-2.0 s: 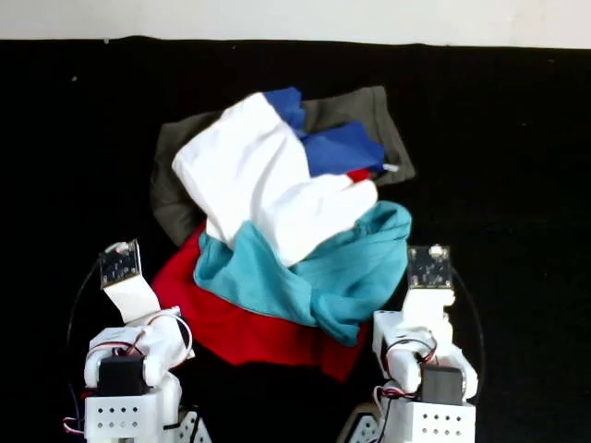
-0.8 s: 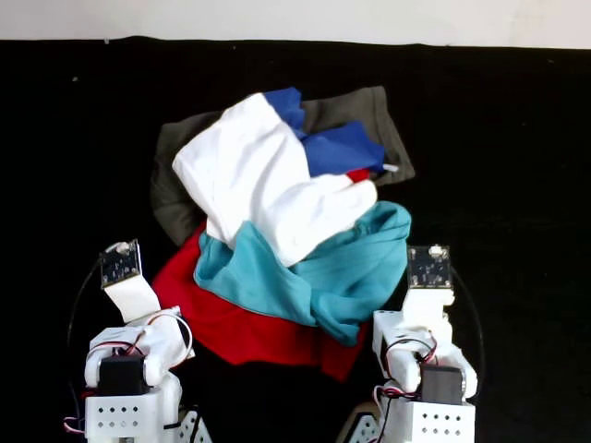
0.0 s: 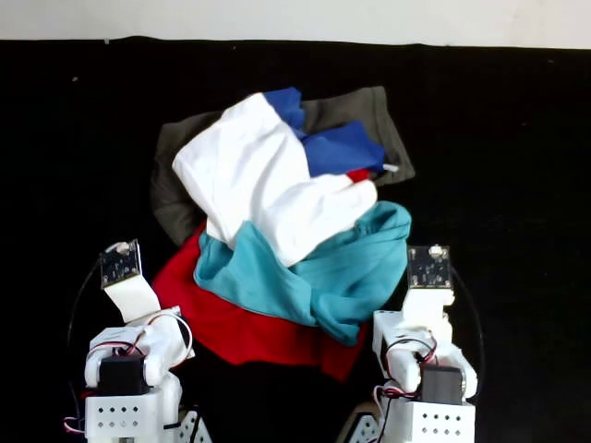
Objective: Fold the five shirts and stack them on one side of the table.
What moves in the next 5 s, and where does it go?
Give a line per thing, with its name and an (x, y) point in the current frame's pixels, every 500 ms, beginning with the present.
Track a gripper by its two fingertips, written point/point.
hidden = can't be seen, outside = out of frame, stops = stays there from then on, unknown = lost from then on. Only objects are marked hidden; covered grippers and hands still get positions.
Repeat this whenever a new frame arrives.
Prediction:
white shirt: (264, 185) (264, 185) (264, 185) (264, 185) (264, 185) (265, 186) (213, 192) (79, 202) (46, 208) (40, 211) (40, 211)
teal shirt: (311, 267) (311, 267) (311, 267) (311, 267) (311, 267) (311, 267) (252, 263) (104, 255) (62, 256) (53, 258) (53, 258)
blue shirt: (286, 159) (286, 159) (286, 159) (286, 159) (286, 159) (286, 159) (282, 162) (273, 165) stops
left gripper: (168, 358)/(175, 355) (168, 358)/(175, 355) (170, 356)/(177, 353) (178, 299)/(202, 289) (187, 242)/(227, 225) (209, 212)/(258, 197) (176, 222)/(214, 218) (31, 231)/(43, 229) outside outside (184, 265)/(212, 264)

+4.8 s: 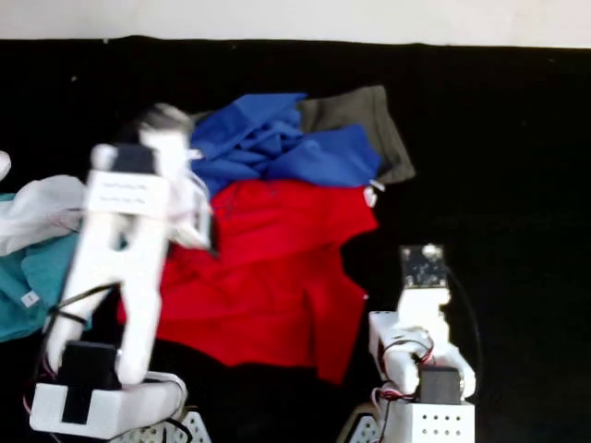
red shirt: (260, 277) (257, 277) (166, 263) (76, 258) (55, 260) stops
blue shirt: (272, 166) (272, 166) (273, 169) (274, 172) (274, 172) (274, 172) (322, 170) (402, 167) (448, 173) (457, 177) (433, 170)
dark grey shirt: (268, 164) (268, 164) (268, 164) (268, 164) (268, 164) (268, 164) (268, 164) (268, 164) (267, 164) (198, 176) (104, 209)
left gripper: (180, 258)/(216, 257) (189, 275)/(205, 275) outside outside outside (57, 159)/(102, 145) (98, 172)/(142, 161) (165, 193)/(209, 188) (200, 207)/(222, 207) outside outside
right gripper: (395, 354)/(403, 354) (418, 343)/(425, 343) (449, 310)/(457, 311) (474, 240)/(489, 242) (425, 206)/(448, 203) (332, 204)/(362, 195) (370, 183)/(394, 176) (493, 150)/(506, 150) (562, 143)/(569, 147) (573, 124)/(581, 128) (512, 58)/(520, 58)

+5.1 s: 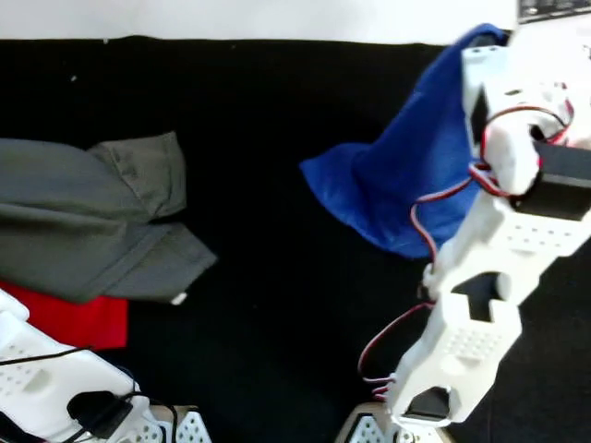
blue shirt: (425, 168) (383, 157) (332, 196) (331, 196) (321, 195) (312, 194) (295, 195) (289, 202) (292, 202) (281, 203) (269, 207)
dark grey shirt: (88, 217) (81, 226) stops
left gripper: outside outside outside (199, 131)/(230, 129) (211, 129)/(232, 129) (223, 128)/(235, 128) (180, 148)/(188, 149) (152, 200)/(159, 201) (164, 193)/(171, 194) (137, 192)/(144, 193) (114, 194)/(121, 193)
right gripper: (491, 41)/(500, 41) (397, 40)/(405, 38) (406, 55)/(460, 49) (503, 109)/(544, 111) (449, 172)/(487, 170) (394, 235)/(429, 229) (346, 262)/(381, 252) (339, 250)/(368, 241) (378, 208)/(405, 204) (341, 208)/(369, 202) (313, 225)/(331, 219)

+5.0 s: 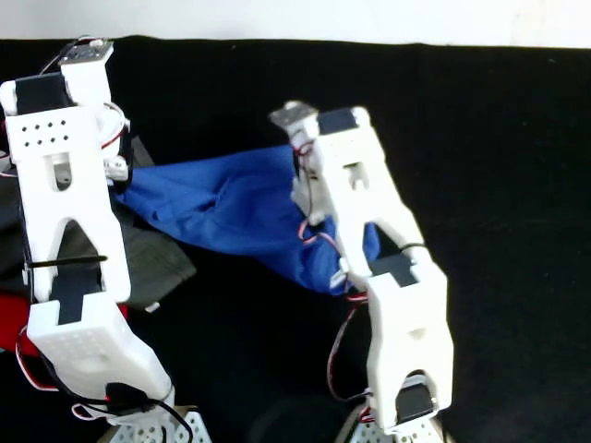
red shirt: (55, 260) (55, 260) (55, 260) (55, 260) (55, 260) (55, 260) (55, 260) (49, 261) (41, 263) stops
blue shirt: (269, 207) (269, 207) (269, 207) (281, 178) (338, 123) (364, 175) (354, 231) (352, 243) stops
dark grey shirt: (81, 231) (81, 231) (81, 231) (81, 231) (81, 231) (81, 231) (81, 231) (66, 226) (47, 220) (48, 225) (51, 229)
left gripper: (114, 194)/(121, 193) (114, 194)/(121, 193) (114, 194)/(121, 193) (138, 188)/(146, 188) (200, 151)/(207, 153) (231, 199)/(238, 201) (204, 218)/(236, 223) (118, 222)/(145, 224) (21, 226)/(31, 223) (100, 235)/(120, 235) (195, 252)/(222, 256)
right gripper: (313, 225)/(331, 219) (302, 191)/(327, 184) (273, 202)/(295, 192) (311, 156)/(324, 151) (401, 101)/(408, 101) (417, 147)/(424, 147) (399, 228)/(414, 226) (391, 246)/(413, 242) (384, 249)/(414, 241) (384, 258)/(416, 249) (391, 264)/(423, 255)

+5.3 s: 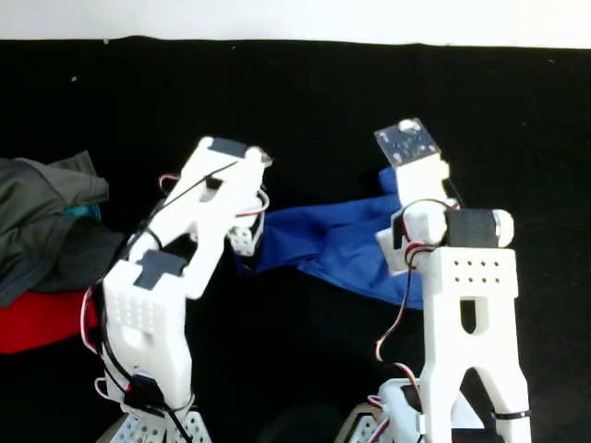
blue shirt: (353, 246) (354, 246) (349, 241) (337, 236) (321, 235) (318, 239) (319, 241) (319, 241) (319, 242) (320, 224) (337, 206)
left gripper: (228, 269)/(249, 274) (245, 255)/(256, 259) (218, 214)/(226, 216) (185, 189)/(192, 190) (154, 177)/(161, 178) (141, 192)/(148, 192) (139, 196)/(147, 196) (139, 196)/(147, 196) (139, 196)/(147, 196) (142, 197)/(149, 197) (155, 191)/(162, 191)
right gripper: (399, 263)/(430, 255) (399, 269)/(431, 262) (397, 260)/(429, 254) (363, 260)/(395, 250) (332, 291)/(363, 276) (295, 318)/(322, 299) (287, 313)/(310, 297) (287, 302)/(306, 288) (287, 295)/(299, 287) (350, 242)/(358, 238) (413, 183)/(422, 180)

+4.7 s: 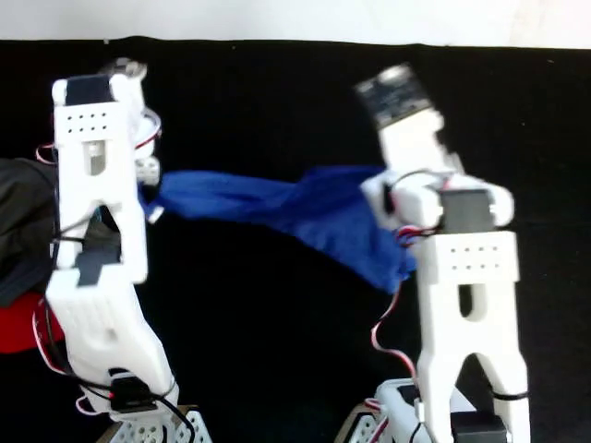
blue shirt: (321, 212) (348, 201) (334, 227) (347, 236) (359, 234) (354, 233) (347, 231) (341, 233) (341, 233) (342, 230) (343, 228)
left gripper: (143, 197)/(151, 197) (163, 186)/(170, 186) (145, 193)/(174, 193) (215, 222)/(255, 235) (251, 236)/(291, 254) (201, 219)/(240, 228) (161, 192)/(200, 196) (172, 213)/(210, 222) (181, 229)/(213, 239) (177, 219)/(199, 225) (173, 209)/(185, 212)
right gripper: (392, 206)/(401, 203) (427, 168)/(436, 165) (412, 217)/(420, 213) (435, 232)/(444, 229) (455, 225)/(463, 224) (456, 222)/(464, 220) (450, 217)/(458, 216) (438, 216)/(447, 215) (435, 213)/(443, 211) (437, 207)/(445, 205) (439, 201)/(447, 199)

